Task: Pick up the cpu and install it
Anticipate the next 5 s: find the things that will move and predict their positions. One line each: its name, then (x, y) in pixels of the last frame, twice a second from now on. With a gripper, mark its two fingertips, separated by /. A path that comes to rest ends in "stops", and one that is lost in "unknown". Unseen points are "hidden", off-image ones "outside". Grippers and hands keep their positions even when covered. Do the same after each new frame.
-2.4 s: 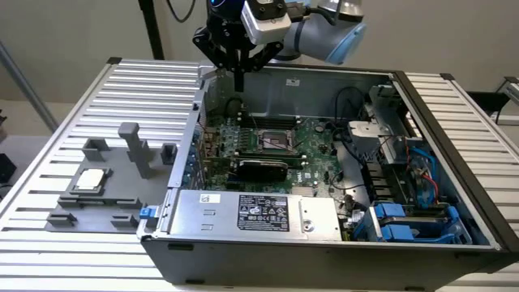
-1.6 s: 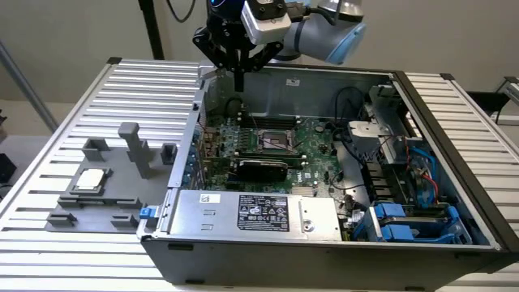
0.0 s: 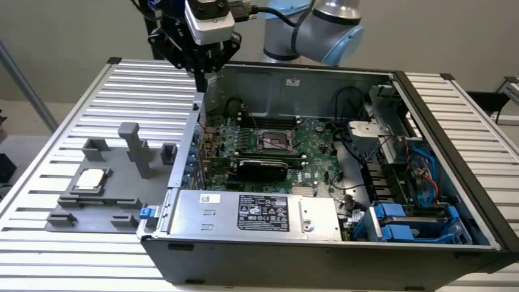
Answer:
gripper: (203, 90)/(203, 90) (189, 90)/(189, 90) (175, 90)/(175, 90) (161, 89)/(160, 89) (147, 89)/(146, 89) (132, 89)/(132, 89) (118, 89)/(118, 89) (104, 89)/(103, 89) (89, 89)/(89, 89) (75, 89)/(75, 89) (61, 89)/(61, 89)

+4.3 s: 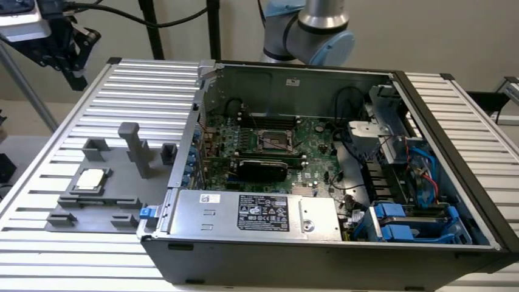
gripper: (81, 89)/(80, 89) (67, 89)/(66, 89) (53, 90)/(52, 90) (52, 90)/(52, 90) (52, 90)/(52, 90) (52, 90)/(51, 90) (60, 90)/(44, 89) (65, 90)/(37, 88) (69, 90)/(32, 87) (72, 96)/(31, 93) (72, 103)/(32, 100)

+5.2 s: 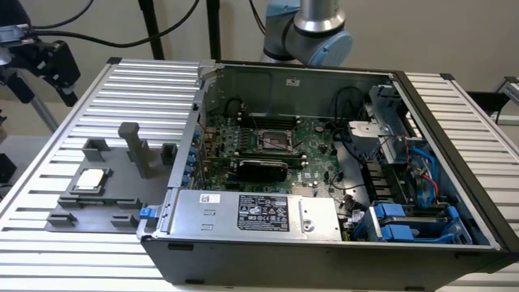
gripper: (73, 105)/(32, 103) (74, 112)/(33, 109) (75, 117)/(35, 115) (78, 122)/(38, 119) (80, 126)/(41, 123) (82, 130)/(44, 127) (83, 135)/(46, 132) (85, 141)/(47, 138) (86, 147)/(49, 144) (89, 152)/(52, 149) (93, 155)/(56, 153)

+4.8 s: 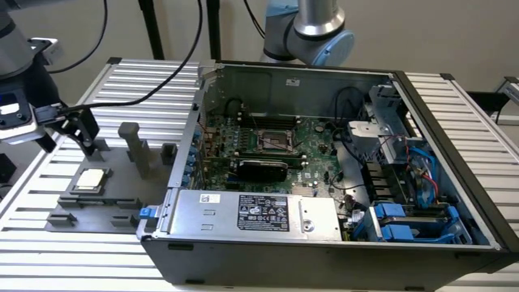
gripper: (91, 154)/(55, 151) (94, 157)/(58, 155) (96, 160)/(60, 158) (98, 163)/(63, 161) (100, 167)/(65, 164) (101, 170)/(67, 167) (103, 172)/(69, 170) (103, 175)/(70, 173) (105, 177)/(72, 175) (107, 178)/(74, 176) (108, 180)/(76, 178)

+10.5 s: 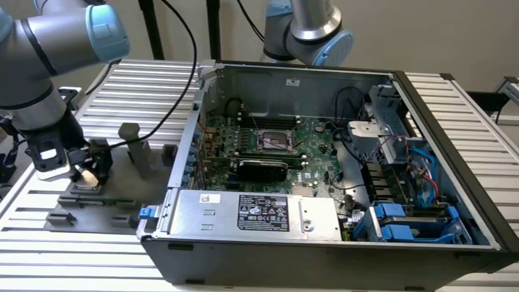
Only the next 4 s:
silver square CPU: (89, 178) (89, 178) (89, 178) (89, 178) (88, 178) (87, 176) (84, 172) (82, 169) (80, 167)
gripper: (104, 182)/(79, 181) (102, 182)/(80, 181) (102, 182)/(80, 181) (103, 182)/(78, 180) (103, 182)/(78, 181) (102, 182)/(80, 181) (100, 180)/(78, 179) (97, 175)/(74, 174) (93, 168)/(69, 166)

